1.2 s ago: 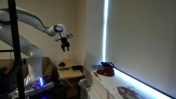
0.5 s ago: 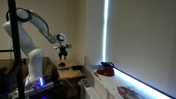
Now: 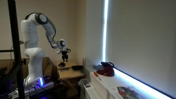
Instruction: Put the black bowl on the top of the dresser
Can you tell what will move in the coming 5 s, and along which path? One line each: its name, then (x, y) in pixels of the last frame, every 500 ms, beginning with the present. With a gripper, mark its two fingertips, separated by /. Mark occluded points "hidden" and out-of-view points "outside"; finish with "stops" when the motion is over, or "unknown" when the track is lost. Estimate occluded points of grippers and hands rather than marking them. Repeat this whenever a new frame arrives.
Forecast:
gripper: (67, 62)/(64, 62) (69, 61)/(67, 61) (68, 64)/(68, 63) (70, 65)/(71, 64) (71, 70)/(73, 68) (72, 70)/(74, 67) (71, 70)/(73, 67) (71, 70)/(73, 67) (71, 70)/(73, 67) (71, 70)/(73, 68) (72, 70)/(72, 69)

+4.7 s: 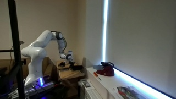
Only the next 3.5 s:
black bowl: (77, 68) (77, 68) (78, 67) (77, 62) (73, 56) (67, 58) (70, 62) (71, 64)
gripper: (71, 70)/(73, 68) (72, 69)/(73, 69) (74, 67)/(74, 66) (75, 60)/(75, 60) (72, 54)/(72, 53) (65, 57)/(65, 56) (69, 62)/(69, 61) (69, 65)/(69, 64)

